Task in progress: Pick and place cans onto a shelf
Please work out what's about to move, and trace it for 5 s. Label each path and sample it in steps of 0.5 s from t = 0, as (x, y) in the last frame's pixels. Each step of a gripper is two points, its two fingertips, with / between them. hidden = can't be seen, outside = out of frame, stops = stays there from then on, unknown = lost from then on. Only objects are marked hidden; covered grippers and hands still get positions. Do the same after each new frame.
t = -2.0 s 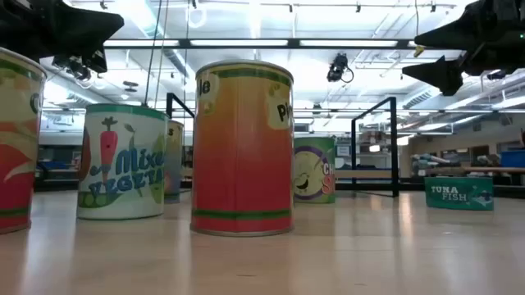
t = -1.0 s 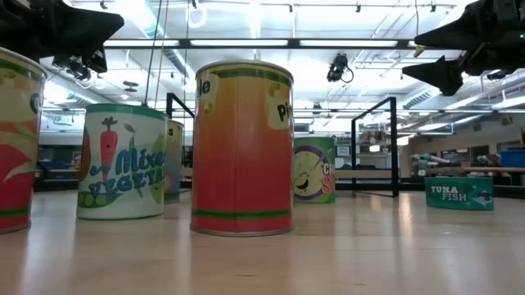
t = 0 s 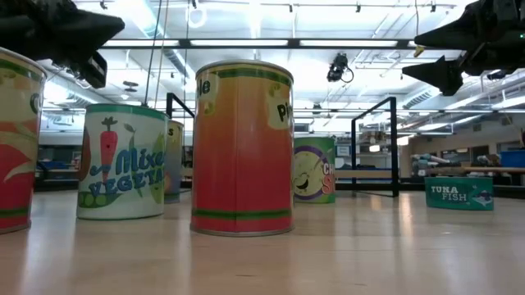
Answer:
peaches can: (160, 161) (160, 161) (160, 161) (160, 161) (160, 161) (174, 161) (191, 161) (203, 161) (203, 161) (203, 161) hidden
robot's left gripper: (125, 27)/(123, 24) (106, 5)/(103, 1) (137, 57)/(123, 40) (128, 110)/(110, 95) (130, 142)/(118, 134) (168, 144)/(161, 139) (187, 153)/(181, 150) (187, 155)/(183, 153) (194, 142)/(188, 136) (213, 148)/(209, 141) (213, 138)/(212, 131)
robot's right gripper: (412, 44)/(401, 72) (412, 43)/(401, 71) (415, 13)/(403, 48) (420, 4)/(403, 40) (398, 30)/(387, 53) (388, 28)/(379, 50) (385, 21)/(373, 40) (373, 33)/(364, 47) (367, 32)/(357, 48) stops

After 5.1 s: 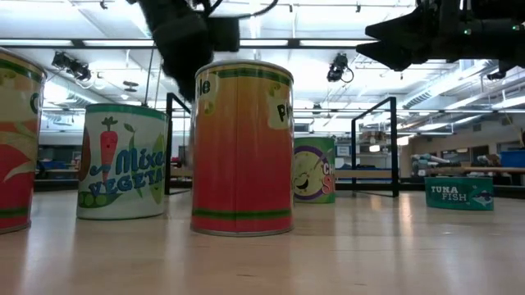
robot's left gripper: (217, 122)/(217, 115) (227, 107)/(233, 103) (222, 115)/(230, 110) (219, 117)/(226, 111) (226, 126)/(234, 121) (232, 141)/(240, 138) (228, 134)/(237, 135) (250, 112)/(262, 115) (237, 125)/(249, 133) (231, 121)/(240, 134) (250, 119)/(255, 119)

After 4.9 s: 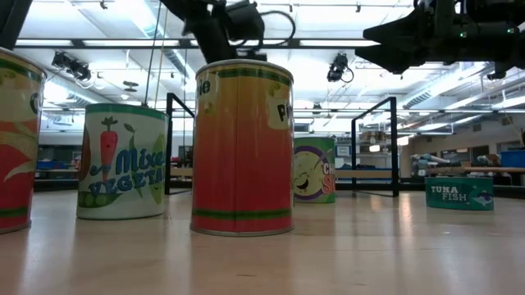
robot's left gripper: (249, 120)/(255, 124) (232, 119)/(230, 107) (225, 142)/(219, 128) (261, 148)/(262, 139) (278, 144)/(281, 133) (279, 143)/(285, 131) (266, 117)/(272, 102) (236, 127)/(252, 120) (220, 132)/(234, 129) (220, 126)/(232, 129) (235, 113)/(243, 121)

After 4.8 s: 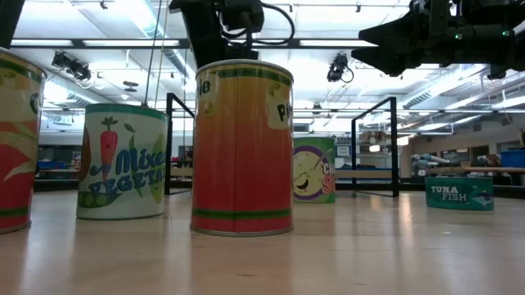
robot's left gripper: (226, 117)/(234, 125) (238, 113)/(248, 124) (218, 116)/(227, 130) (227, 108)/(233, 123) (211, 107)/(208, 87) (73, 64)/(57, 24) outside outside outside (12, 153)/outside (146, 113)/(141, 105)
robot's right gripper: (357, 37)/(350, 54) (358, 34)/(350, 53) (358, 34)/(350, 52) (358, 34)/(350, 52) (341, 57)/(334, 70) (322, 69)/(316, 78) (323, 64)/(317, 75) (322, 59)/(316, 71) (322, 57)/(316, 70) stops

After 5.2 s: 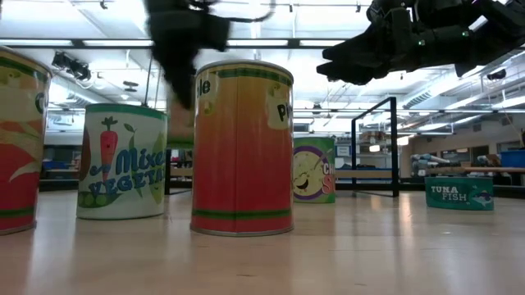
robot's left gripper: (192, 115)/(193, 109) (262, 116)/(270, 114) (253, 133)/(261, 130) (251, 143)/(258, 142) (248, 140)/(254, 142) (250, 136)/(257, 137) (251, 135)/(257, 137) (255, 134)/(257, 136) (251, 134)/(255, 137) (248, 135)/(252, 137) (254, 127)/(256, 132)
robot's right gripper: (322, 55)/(316, 69) (330, 58)/(326, 68) (344, 57)/(337, 68) (344, 54)/(337, 66) (344, 51)/(337, 64) (344, 50)/(337, 64) (345, 48)/(336, 62) stops

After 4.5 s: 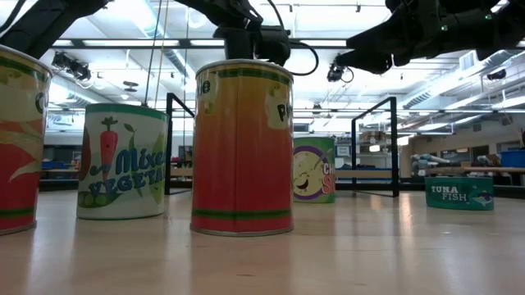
orange-red pineapple can: (243, 147) (243, 147) (243, 147) (243, 147) (243, 147) (243, 147) (243, 147) (243, 147) (243, 150) (236, 149) (242, 124)
robot's left gripper: (248, 135)/(252, 137) (254, 127)/(256, 132) (251, 123)/(253, 132) (265, 98)/(273, 100) (236, 78)/(244, 56) (212, 66)/(204, 34) (186, 64)/(190, 12) (181, 97)/(200, 55) (226, 135)/(277, 109) (228, 135)/(276, 114) (229, 118)/(248, 102)

